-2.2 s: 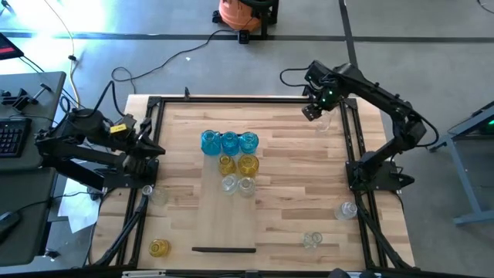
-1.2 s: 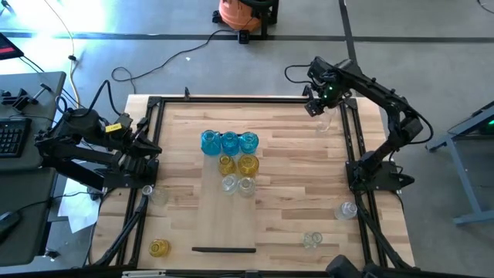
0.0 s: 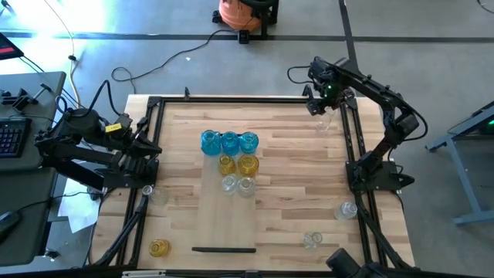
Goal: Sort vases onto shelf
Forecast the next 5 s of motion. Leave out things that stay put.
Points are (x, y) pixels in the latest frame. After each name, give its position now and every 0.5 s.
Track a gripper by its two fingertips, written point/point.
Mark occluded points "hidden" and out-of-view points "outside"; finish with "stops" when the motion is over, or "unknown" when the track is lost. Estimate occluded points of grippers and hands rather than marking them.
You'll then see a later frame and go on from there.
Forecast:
clear glass vase: (324, 120) (324, 120) (324, 120) (328, 127) (326, 132) (322, 140) (313, 156) (303, 172) (281, 187) (257, 201) (232, 215)
robot's left gripper: (163, 152)/(163, 152) (163, 151)/(163, 151) (163, 151)/(163, 151) (163, 151)/(163, 151) (163, 150)/(163, 150) (163, 150)/(163, 150) (164, 144)/(164, 144) (169, 136)/(169, 136) (177, 136)/(177, 136) (176, 147)/(176, 147) (154, 170)/(154, 170)
robot's right gripper: (321, 114)/(331, 110) (319, 113)/(330, 110) (319, 120)/(330, 116) (322, 129)/(331, 125) (323, 128)/(324, 127) (321, 141)/(321, 141) (312, 150)/(312, 149) (304, 164)/(304, 164) (303, 204)/(303, 204) (250, 218)/(250, 218) (243, 215)/(243, 215)

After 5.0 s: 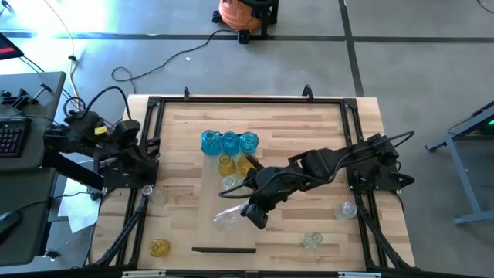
robot's left gripper: (154, 170)/(154, 170) (163, 206)/(163, 206) (177, 218)/(177, 218) (221, 231)/(221, 231) (232, 251)/(232, 251) (232, 233)/(232, 233) (232, 224)/(232, 224) (231, 229)/(231, 229) (231, 230)/(231, 230) (229, 227)/(229, 227) (227, 223)/(228, 226)
robot's right gripper: (243, 215)/(243, 215) (239, 207)/(239, 207) (242, 209)/(242, 208) (245, 206)/(245, 205) (249, 214)/(249, 214) (253, 219)/(253, 218) (256, 217)/(256, 217) (251, 222)/(251, 222) (247, 219)/(247, 219) stops

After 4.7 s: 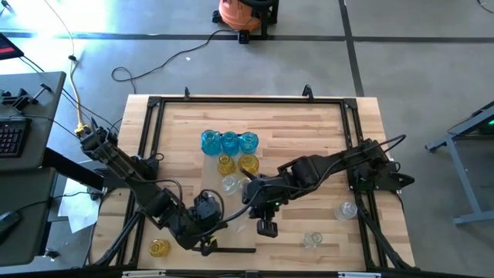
robot's left gripper: (228, 225)/(228, 225) (227, 220)/(229, 227) (231, 220)/(233, 227) (234, 223)/(235, 228) (233, 230)/(234, 234) (229, 234)/(230, 238) (234, 219)/(235, 223) (234, 216)/(235, 221) stops
robot's right gripper: (251, 218)/(251, 217) (251, 218)/(251, 217) (252, 218)/(252, 217) (250, 218)/(250, 217) (251, 219)/(251, 219) (252, 215)/(252, 214) (252, 215)/(252, 215) (251, 216)/(251, 215) (249, 216)/(249, 213) (247, 220)/(246, 213) (240, 221)/(240, 214)

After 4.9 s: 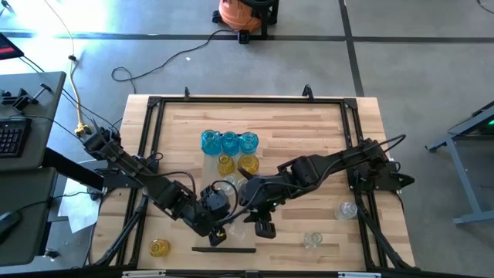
robot's left gripper: (233, 215)/(234, 219) (232, 216)/(234, 220) (228, 219)/(229, 223) (223, 219)/(224, 223) (221, 217)/(222, 221) (219, 211)/(220, 216) (219, 211)/(219, 215) (218, 212)/(219, 217) (219, 212)/(219, 217) (193, 229)/(193, 230) (193, 231)/(193, 231)
robot's right gripper: (244, 220)/(243, 214) (244, 220)/(243, 215) (264, 217)/(264, 217) (275, 220)/(276, 217) (267, 228)/(271, 222) (265, 216)/(271, 212) (277, 229)/(282, 226) (272, 231)/(277, 227) (268, 220)/(273, 215) (262, 221)/(265, 218) (254, 219)/(254, 218)

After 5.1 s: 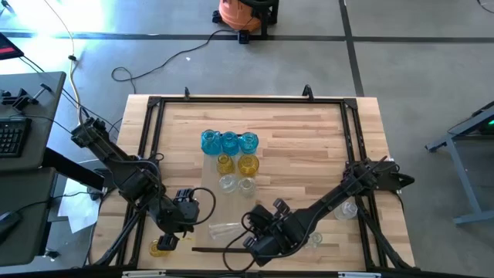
clear glass vase: (231, 230) (230, 230) (229, 230) (229, 229) (228, 228) (225, 227) (224, 225) (224, 224) (223, 223) (222, 222) (218, 220)
robot's left gripper: (192, 231)/(192, 231) (198, 227)/(198, 227) (203, 238)/(203, 238) (208, 231)/(208, 231) (209, 228)/(209, 228) (216, 230)/(216, 230) (214, 232)/(214, 232) (216, 228)/(216, 228) (212, 226)/(212, 226) (209, 226)/(209, 226) (204, 228)/(204, 228)
robot's right gripper: (254, 220)/(255, 220) (252, 223)/(254, 222) (252, 223)/(253, 221) (249, 224)/(250, 222) (240, 227)/(240, 227) (237, 223)/(237, 223) (232, 218)/(232, 218) (231, 221)/(231, 221) (230, 222)/(230, 222) stops

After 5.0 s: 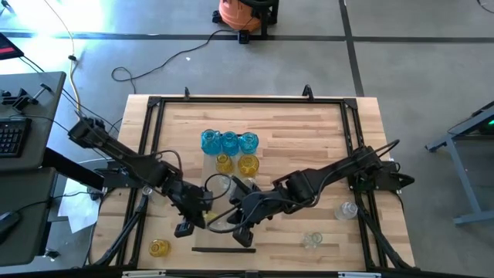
clear glass vase: (218, 220) (214, 213) (214, 213) (214, 213) (212, 212) (208, 205) (203, 197) (203, 197) (203, 197) (203, 196) (203, 192)
robot's left gripper: (204, 228)/(204, 228) (204, 223)/(204, 223) (199, 227)/(199, 227) (192, 212)/(192, 212) (190, 204)/(190, 204) (190, 204)/(190, 204) (191, 206)/(191, 206) (193, 211)/(193, 211) (197, 215)/(197, 215) (206, 212)/(206, 212) (205, 204)/(205, 204)
robot's right gripper: (227, 221)/(227, 221) (228, 212)/(228, 212) (238, 214)/(238, 214) (219, 229)/(219, 229) (216, 223)/(216, 223) (212, 211)/(212, 211) (210, 203)/(210, 203) (206, 208)/(206, 208) (222, 180)/(222, 180) (235, 156)/(235, 156) (242, 147)/(242, 147)

